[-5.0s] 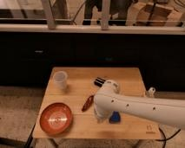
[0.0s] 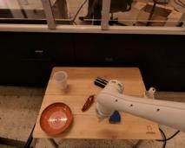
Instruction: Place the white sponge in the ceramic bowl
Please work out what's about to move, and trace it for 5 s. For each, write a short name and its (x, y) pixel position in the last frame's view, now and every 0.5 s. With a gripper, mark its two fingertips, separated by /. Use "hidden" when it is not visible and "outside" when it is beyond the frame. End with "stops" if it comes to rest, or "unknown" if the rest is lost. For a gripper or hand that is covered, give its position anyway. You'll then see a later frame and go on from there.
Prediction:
robot's right gripper: (103, 121)/(96, 125) (103, 120)/(94, 125) (104, 121)/(95, 126) (100, 122)/(96, 124) (99, 122)/(96, 125) (99, 123)/(97, 124) (99, 123)/(96, 125) (104, 118)/(94, 125) (114, 109)/(96, 118) (119, 110)/(102, 118) (118, 111)/(105, 118)

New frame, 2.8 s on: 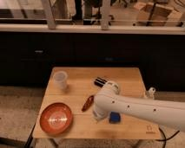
blue sponge: (115, 115) (115, 115) (115, 115) (115, 115) (115, 115) (112, 115) (109, 115) (105, 115) (101, 115) (97, 115) (93, 115)
robot's right gripper: (99, 123)/(96, 125) (99, 121)/(94, 126) (111, 111)/(95, 120) (118, 109)/(100, 117) (120, 110)/(104, 117) (114, 114)/(107, 118) (112, 114)/(111, 115) (107, 113)/(106, 113) (102, 111)/(101, 112) (96, 111)/(95, 112) (90, 112)/(89, 112)

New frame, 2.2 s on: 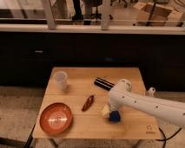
blue sponge: (115, 115) (111, 115) (107, 115) (103, 115) (99, 115) (95, 115) (91, 115) (87, 114) (84, 114) (80, 114) (76, 114)
robot's right gripper: (118, 111)/(105, 118) (112, 115)/(108, 117) (109, 113)/(108, 114) (106, 112)/(105, 112) (99, 111)/(98, 112) (94, 111)/(93, 112) (90, 112)/(89, 112) (82, 113)/(81, 113) (80, 113)/(79, 114) (74, 114)/(73, 115) (72, 114)/(71, 115)

